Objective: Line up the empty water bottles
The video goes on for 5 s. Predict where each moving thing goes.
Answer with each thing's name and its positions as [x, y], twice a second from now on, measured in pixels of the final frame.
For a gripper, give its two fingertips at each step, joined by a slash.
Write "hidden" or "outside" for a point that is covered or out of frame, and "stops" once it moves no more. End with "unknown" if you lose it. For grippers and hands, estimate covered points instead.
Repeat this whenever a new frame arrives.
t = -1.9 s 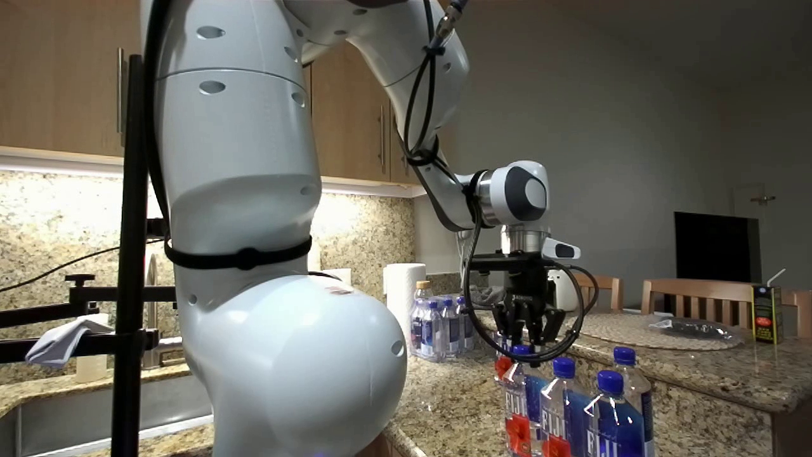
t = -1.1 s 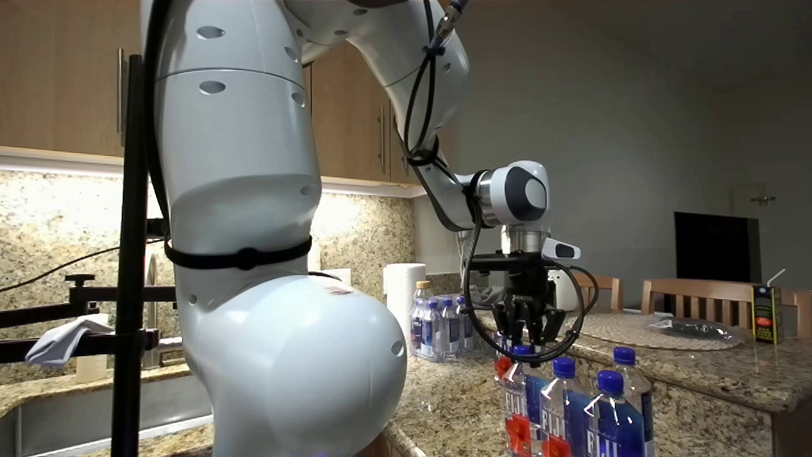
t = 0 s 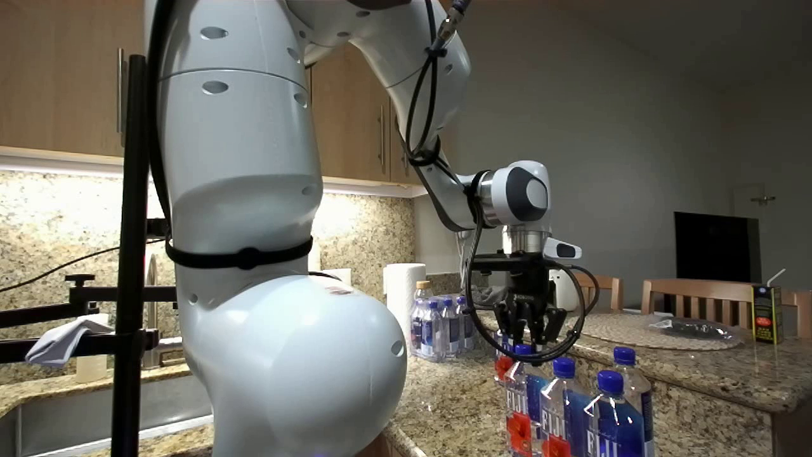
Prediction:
gripper: [536, 366]/[520, 362] [541, 371]/[516, 365] [555, 352]/[515, 342] [577, 324]/[538, 316] [598, 321]/[557, 313] [551, 304]/[516, 299] [528, 312]/[497, 306] [523, 320]/[493, 312] [520, 322]/[491, 317] [515, 321]/[493, 319] [523, 318]/[491, 315]

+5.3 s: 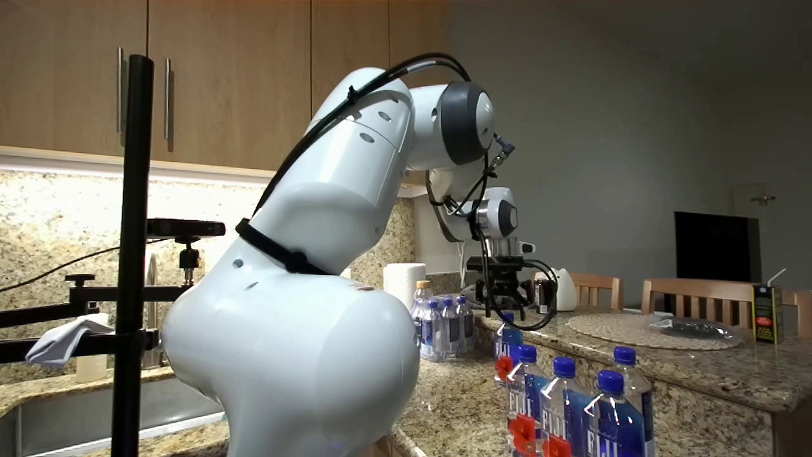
Fiji water bottle with blue cap: [509, 353] [506, 352] [504, 352] [504, 350] [501, 334] [490, 335] [488, 348] [486, 362] [485, 374] [489, 383] [492, 388]
gripper: [522, 320]/[491, 317] [514, 324]/[493, 322] [511, 324]/[499, 323] [510, 323]/[498, 322] [509, 306]/[497, 305] [498, 306]/[486, 304] [493, 320]/[482, 318] [492, 335]/[480, 333] [495, 337]/[482, 335] [496, 349]/[482, 346] [502, 350]/[487, 348]

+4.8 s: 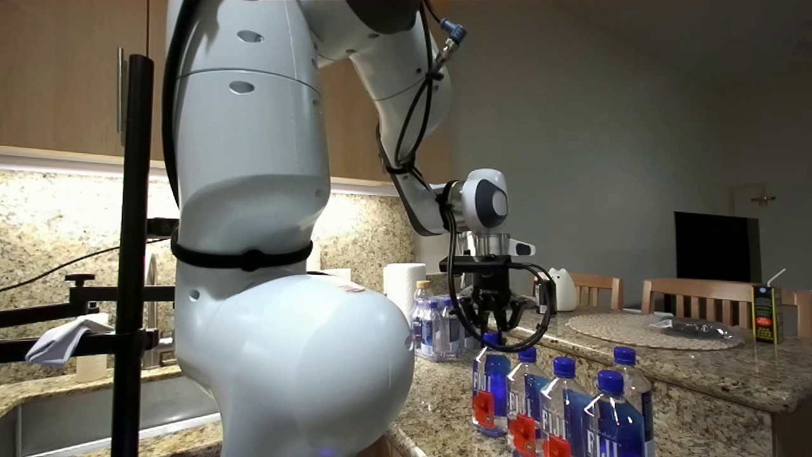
gripper: [501, 350]/[487, 348] [502, 350]/[487, 348] [507, 352]/[492, 349] [508, 353]/[493, 351] [506, 353]/[491, 351] [508, 354]/[493, 352] [507, 355]/[493, 352] [507, 355]/[493, 353] [514, 351]/[489, 347] [537, 304]/[502, 299] [590, 289]/[549, 285]

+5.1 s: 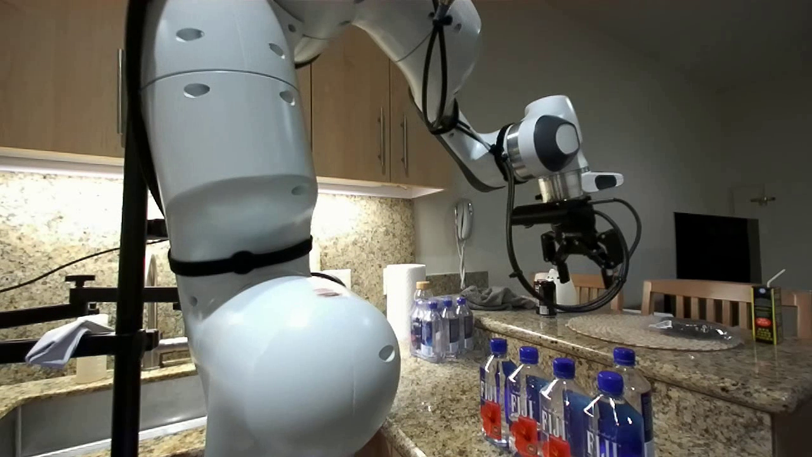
Fiji water bottle with blue cap: [625, 411] [625, 411] [625, 411] [625, 411] [625, 411] [625, 411] [625, 411] [625, 411] [625, 411] [625, 411] [620, 385]
gripper: [608, 287]/[567, 282] [598, 299]/[572, 288] [591, 300]/[569, 288] [602, 324]/[597, 307] [604, 346]/[621, 329] [599, 347]/[633, 338] [601, 355]/[637, 349] [601, 364]/[628, 358] [612, 367]/[642, 359] [620, 371]/[634, 366] [626, 355]/[634, 350]

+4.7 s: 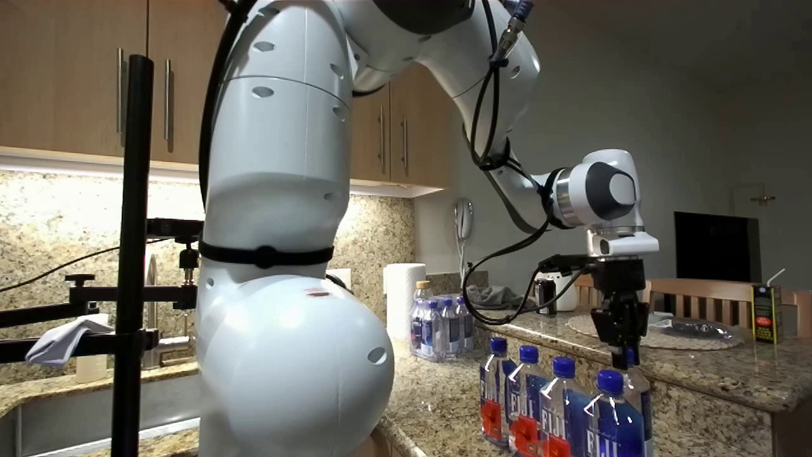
Fiji water bottle with blue cap: [624, 411] [617, 363] [544, 320] [503, 306] [487, 312] [479, 324] [475, 341] [472, 353] [471, 356] [468, 361] [462, 369]
gripper: [623, 369]/[633, 365] [619, 323]/[623, 318] [548, 274]/[547, 269] [494, 278]/[491, 274] [494, 279]/[491, 275] [471, 297]/[467, 295] [470, 311]/[465, 309] [476, 320]/[471, 318] [475, 322]/[470, 320] [473, 326]/[467, 324] [468, 335]/[460, 332]

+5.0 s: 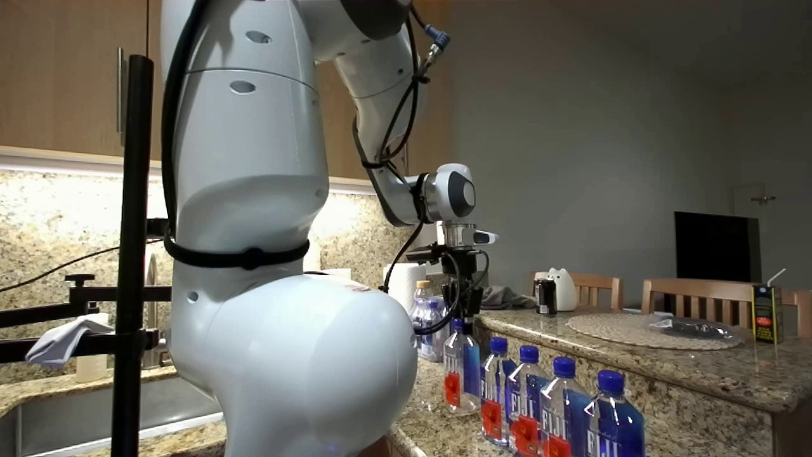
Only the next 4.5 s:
Fiji water bottle with blue cap: [462, 369] [468, 373] [473, 377] stops
gripper: [468, 335]/[460, 332] [476, 341]/[468, 339] [481, 344]/[473, 341] [482, 347]/[474, 344] [484, 347]/[476, 344] [484, 347]/[476, 344] [488, 349]/[473, 343] [503, 279]/[482, 273] [516, 253]/[491, 255] [526, 265]/[494, 269]

